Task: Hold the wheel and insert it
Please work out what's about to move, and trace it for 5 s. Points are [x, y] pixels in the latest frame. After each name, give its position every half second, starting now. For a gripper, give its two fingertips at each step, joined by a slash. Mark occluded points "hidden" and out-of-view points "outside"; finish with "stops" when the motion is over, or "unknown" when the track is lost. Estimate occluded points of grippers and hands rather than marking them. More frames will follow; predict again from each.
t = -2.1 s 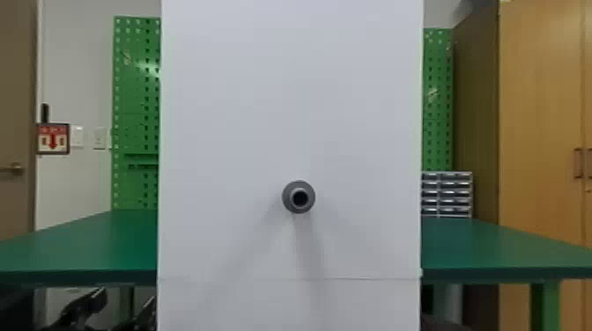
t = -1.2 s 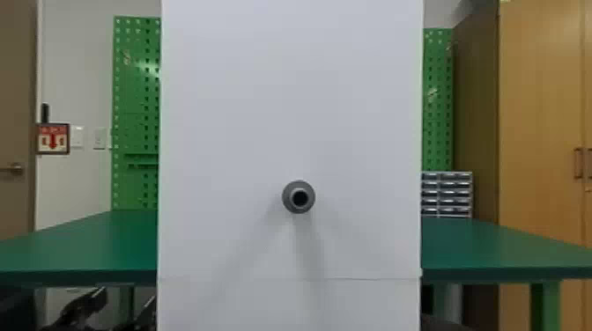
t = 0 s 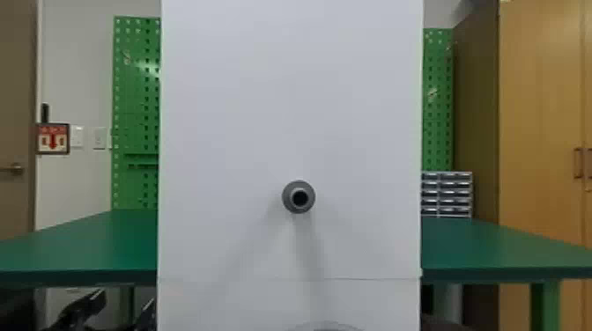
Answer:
gray five-spoke wheel: [323, 329] [313, 329] [308, 329] [311, 306] [311, 274] [311, 242] [312, 217] [312, 202] [313, 196] [311, 197] [308, 198]
robot's left gripper: [119, 289]/[162, 297] [118, 292]/[160, 300] [117, 291]/[160, 299] [118, 291]/[161, 299] [122, 292]/[164, 301] [127, 292]/[169, 301] [131, 289]/[173, 299] [134, 287]/[176, 297] stops
robot's right gripper: outside outside [385, 318]/[392, 318] [389, 291]/[396, 290] [390, 258]/[396, 257] [389, 227]/[396, 226] [392, 205]/[398, 205] [391, 191]/[398, 190] [392, 186]/[399, 185] [392, 186]/[399, 186] [388, 188]/[395, 187]

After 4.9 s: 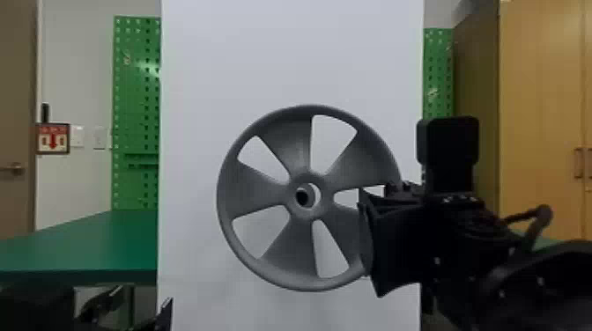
robot's right gripper: [389, 187]/[396, 187] [383, 187]/[389, 187] [383, 188]/[389, 188] [382, 189]/[389, 188] [382, 189]/[388, 189] [382, 190]/[388, 189] [381, 192]/[387, 192] [378, 189]/[384, 189] [377, 192]/[382, 192] [377, 194]/[383, 194] [373, 195]/[378, 194]

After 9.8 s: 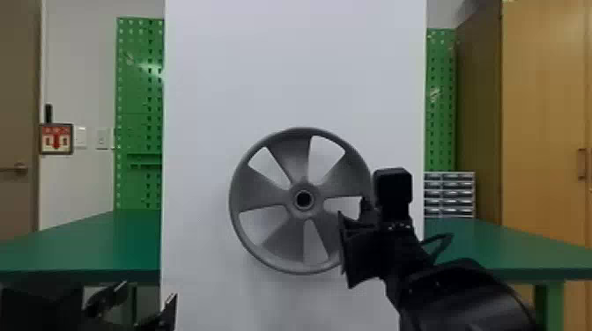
robot's left gripper: [140, 282]/[182, 292] [141, 281]/[182, 292] [141, 281]/[182, 292] [141, 280]/[183, 291] [141, 280]/[183, 291] [140, 282]/[181, 292] [139, 283]/[180, 293] [134, 283]/[176, 293] [127, 283]/[169, 293] [119, 287]/[162, 296] [118, 307]/[160, 315]
robot's right gripper: [369, 201]/[374, 201] [369, 200]/[374, 199] [369, 200]/[374, 199] [357, 203]/[388, 200] [348, 207]/[399, 203] [346, 206]/[397, 202] [340, 213]/[393, 212] [340, 235]/[396, 233] [341, 276]/[397, 269] outside outside

